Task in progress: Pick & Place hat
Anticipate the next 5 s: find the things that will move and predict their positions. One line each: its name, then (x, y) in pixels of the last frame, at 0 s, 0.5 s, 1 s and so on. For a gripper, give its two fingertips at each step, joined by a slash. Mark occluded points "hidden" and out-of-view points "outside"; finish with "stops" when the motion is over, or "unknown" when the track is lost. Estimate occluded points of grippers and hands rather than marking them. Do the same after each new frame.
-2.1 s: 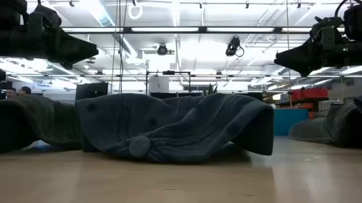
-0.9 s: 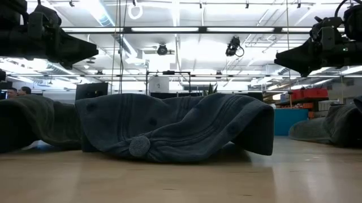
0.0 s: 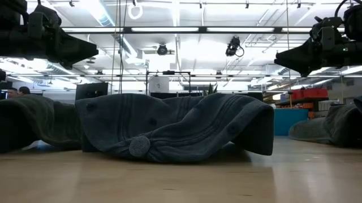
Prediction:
blue denim cap: (174, 127) (174, 127) (174, 127) (174, 127) (174, 127) (174, 127) (174, 127) (174, 127) (178, 128) (186, 129) (186, 129)
dark grey cap: (41, 123) (41, 123) (41, 123) (41, 123) (41, 123) (41, 123) (41, 123) (41, 124) (67, 105) (124, 74) (136, 89)
robot's left gripper: (98, 54)/(96, 50) (98, 53)/(97, 49) (96, 28)/(94, 23) (102, 32)/(102, 26) (125, 29)/(125, 22) (109, 68)/(107, 60) (92, 102)/(93, 93) (93, 119)/(93, 114) (103, 106)/(103, 106) (146, 51)/(146, 51) (153, 90)/(153, 91)

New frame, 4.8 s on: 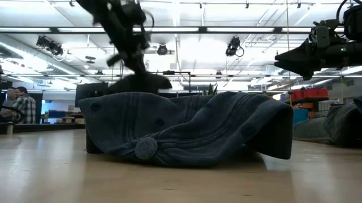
dark grey cap: (334, 126) (334, 126) (334, 126) (334, 126) (334, 126) (334, 126) (334, 126) (334, 126) (334, 126) (328, 116) (258, 65)
robot's left gripper: (146, 78)/(146, 78) (152, 107)/(152, 108) (147, 104)/(143, 107) (148, 104)/(143, 107) (155, 86)/(154, 88) (154, 59)/(155, 59) (169, 40)/(171, 39) (161, 51)/(163, 50) (159, 58)/(160, 58) (160, 57)/(162, 57) (158, 37)/(159, 37)
robot's right gripper: (274, 59)/(274, 65) (274, 59)/(274, 65) (274, 59)/(274, 65) (274, 59)/(274, 65) (274, 59)/(274, 65) (275, 56)/(274, 62) (281, 14)/(274, 23) (309, 64)/(301, 77) outside outside (255, 51)/(255, 51)

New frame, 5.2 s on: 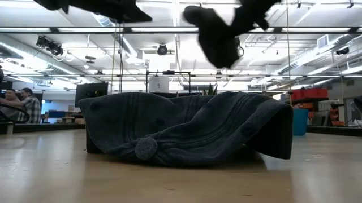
dark grey cap: (214, 36) (165, 65) (166, 70) (187, 60) (186, 63) (175, 58) (173, 56) (171, 57) (163, 69) (149, 89) (136, 104)
robot's left gripper: (149, 20)/(150, 20) (131, 3)/(133, 2) (132, 12)/(133, 12) (146, 16)/(147, 14) (164, 40)/(168, 39) (157, 44)/(164, 47) (157, 47)/(162, 49) (159, 50)/(159, 50) (149, 62)/(149, 62) (135, 82)/(135, 82) (124, 97)/(125, 97)
robot's right gripper: (223, 39)/(223, 39) (176, 65)/(176, 65) (170, 73)/(170, 73) (205, 55)/(205, 55) (194, 57)/(194, 57) (190, 55)/(190, 55) (186, 51)/(186, 51) (188, 52)/(189, 53) (194, 53)/(197, 53) (211, 59)/(213, 59) (213, 60)/(214, 59)

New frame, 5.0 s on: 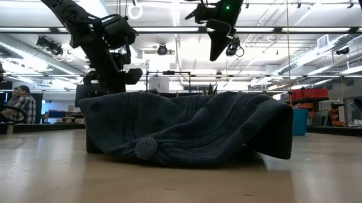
robot's left gripper: (123, 97)/(125, 97) (120, 93)/(128, 94) (130, 43)/(132, 36) (104, 27)/(103, 18) (16, 53)/(11, 43) outside outside outside (118, 42)/(118, 42) (140, 77)/(140, 77) (141, 104)/(141, 104)
robot's right gripper: (213, 60)/(214, 59) (214, 60)/(216, 60) (226, 63)/(227, 62) (228, 44)/(230, 46) (218, 55)/(218, 59) stops

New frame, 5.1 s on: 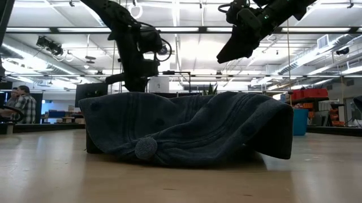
blue denim cap: (186, 129) (186, 129) (186, 129) (186, 129) (186, 129) (186, 129) (186, 129) (187, 129) (194, 129) (213, 110) (237, 85)
robot's left gripper: (141, 104)/(141, 104) (140, 98)/(137, 100) (148, 83)/(143, 88) (143, 83)/(138, 87) (144, 48)/(143, 50) (137, 61)/(136, 61) (140, 71)/(140, 72) stops
robot's right gripper: (218, 58)/(219, 61) (218, 58)/(219, 62) (219, 59)/(219, 62) (219, 60)/(220, 63) (222, 63)/(223, 66) (223, 59)/(222, 64) (201, 35)/(197, 46) (194, 78)/(188, 88) (206, 103)/(200, 108) (210, 116)/(210, 116) (241, 48)/(241, 48)

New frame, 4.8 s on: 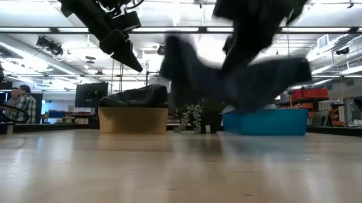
blue denim cap: (233, 82) (243, 89) (254, 97) (264, 105) (264, 117) hidden hidden hidden hidden hidden hidden
blue denim cap: (360, 107) (360, 107) (360, 107) (360, 107) (360, 107) (360, 107) (360, 107) (360, 107) (360, 107) (360, 107) (353, 95)
robot's left gripper: (141, 70)/(141, 70) (143, 68)/(142, 69) (144, 67)/(143, 68) (144, 67)/(143, 67) (145, 65)/(144, 65) (145, 63)/(144, 64) (145, 63)/(144, 63) (143, 59)/(141, 57) (144, 56)/(141, 56) stops
robot's right gripper: (223, 74)/(223, 74) (259, 45)/(259, 45) (260, 74)/(260, 74) (255, 94)/(255, 94) (249, 104)/(248, 102) (253, 86)/(251, 85) (287, 35)/(285, 42) outside outside outside outside

